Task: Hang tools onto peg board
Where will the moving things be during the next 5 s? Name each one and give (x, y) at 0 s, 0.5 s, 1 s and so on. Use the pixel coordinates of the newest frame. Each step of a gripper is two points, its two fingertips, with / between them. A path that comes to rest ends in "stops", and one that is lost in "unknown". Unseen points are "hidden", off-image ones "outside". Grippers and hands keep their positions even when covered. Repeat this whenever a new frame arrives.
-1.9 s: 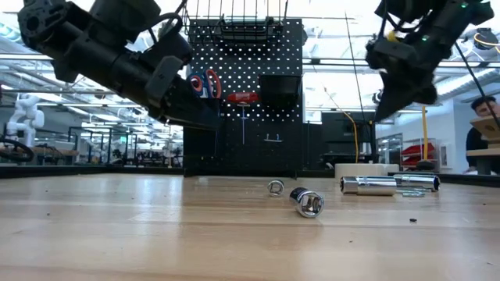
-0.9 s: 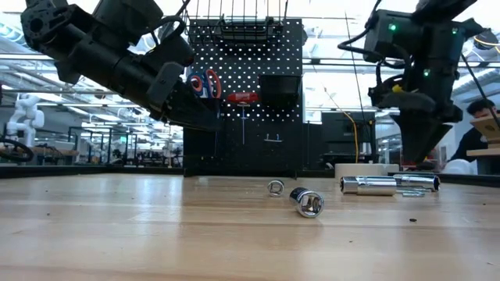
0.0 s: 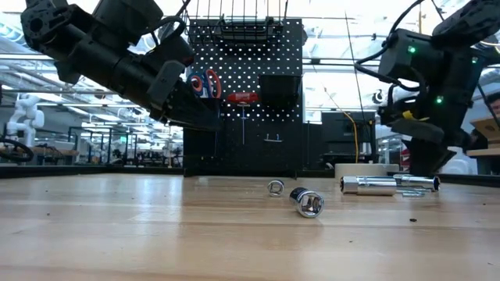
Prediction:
small clear plastic case: (411, 176) (368, 126) (309, 64) (303, 52) (296, 39) (292, 37) (291, 42) (289, 46) (285, 51) (285, 46) (284, 46)
robot's left gripper: (217, 129)/(221, 127) (232, 103)/(233, 94) (243, 54)/(243, 37) (278, 54)/(281, 37) (280, 54)/(278, 37) (281, 50)/(282, 34) (289, 43)/(291, 28) (290, 39)/(291, 35) (289, 46)/(289, 44) (288, 44)/(289, 43) (284, 37)/(285, 37)
robot's right gripper: (415, 189)/(416, 189) (373, 133)/(375, 134) (311, 72)/(311, 75) (297, 54)/(297, 57) (289, 44)/(289, 47) (287, 45)/(287, 49) (287, 50)/(287, 54) (287, 51)/(287, 55) (297, 59)/(297, 70) (328, 74)/(332, 79) (335, 91)/(338, 94)

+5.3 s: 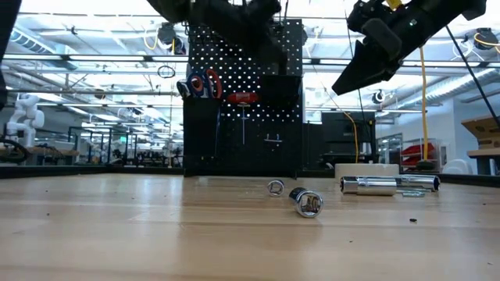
small clear plastic case: (280, 63) hidden hidden (283, 84) hidden hidden hidden hidden hidden hidden hidden
robot's left gripper: (285, 56)/(286, 57) (286, 70)/(288, 74) (276, 63)/(282, 72) (283, 50)/(289, 58) (286, 63)/(286, 63) (285, 80)/(285, 80) (297, 46)/(297, 46) (300, 51)/(300, 51) (243, 58)/(243, 58) (235, 90)/(235, 90) (241, 95)/(242, 95)
robot's right gripper: (333, 89)/(337, 92) (334, 90)/(337, 93) (335, 91)/(339, 95) (338, 95)/(342, 98) (333, 89)/(337, 93) (328, 83)/(333, 88) (330, 85)/(334, 90) (367, 104)/(366, 113) (349, 96)/(342, 107) (296, 134)/(294, 142) (272, 179)/(272, 176)

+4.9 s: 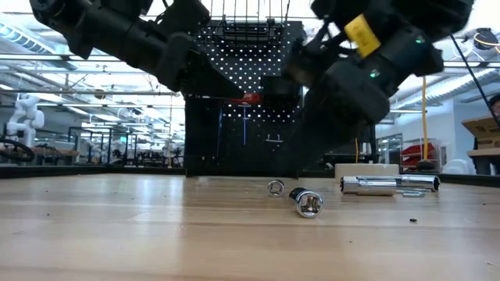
robot's left gripper: (241, 94)/(243, 95) (240, 97)/(241, 98) (239, 99)/(240, 100) (238, 101)/(238, 103) outside outside outside outside outside outside outside
robot's right gripper: (274, 164)/(273, 165) (272, 202)/(272, 194) (276, 200)/(276, 195) (294, 152)/(292, 150) outside outside outside outside outside outside outside

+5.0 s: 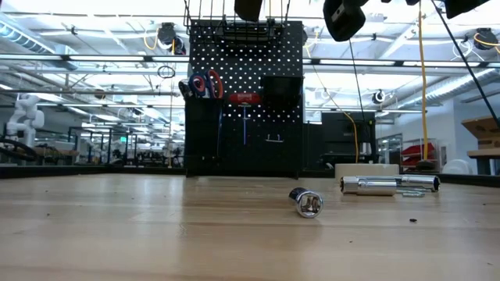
robot's left gripper: outside outside (283, 14)/(285, 17) (278, 51)/(281, 51) (278, 52)/(282, 53) (276, 58)/(285, 59) (286, 37)/(295, 41) (266, 40)/(262, 32) (251, 61)/(244, 54) stops
robot's right gripper: outside outside outside/(337, 13) (345, 14)/(337, 33) (342, 14)/(335, 33) (342, 13)/(335, 32) (352, 40)/(346, 57) (355, 102)/(344, 117) (332, 121)/(311, 143) (286, 162)/(273, 162) (295, 200)/(286, 194)

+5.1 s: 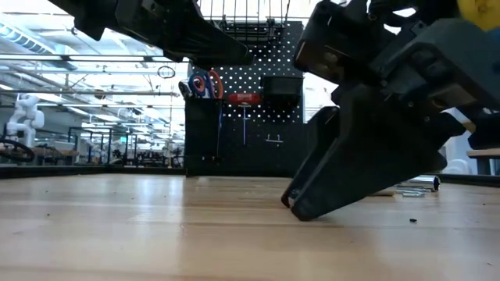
robot's left gripper: (251, 60)/(245, 53) (250, 63)/(243, 56) outside outside outside outside outside outside outside outside outside
robot's right gripper: (297, 216)/(288, 206) (300, 207)/(294, 203) outside/(301, 1) outside outside outside outside outside outside outside (348, 8)/(342, 23)

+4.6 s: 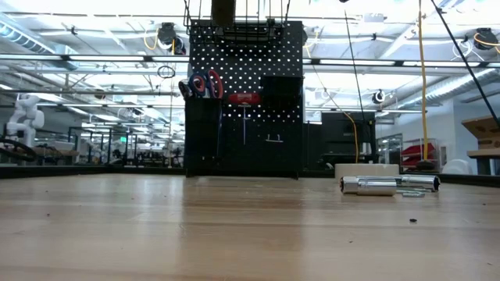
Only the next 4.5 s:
robot's left gripper: outside (295, 0)/(295, 4) (289, 30)/(290, 33) (293, 60)/(294, 62) (290, 69)/(292, 71) (285, 66)/(292, 74) (285, 60)/(293, 68) (291, 24)/(299, 30) (286, 50)/(288, 45) (280, 55)/(280, 49)
robot's right gripper: outside (349, 19)/(345, 31) (356, 37)/(353, 44) (357, 38)/(353, 45) (358, 39)/(354, 46) (357, 39)/(354, 46) (357, 39)/(354, 46) (375, 68)/(369, 74) (381, 95)/(370, 105) (383, 171)/(371, 168)

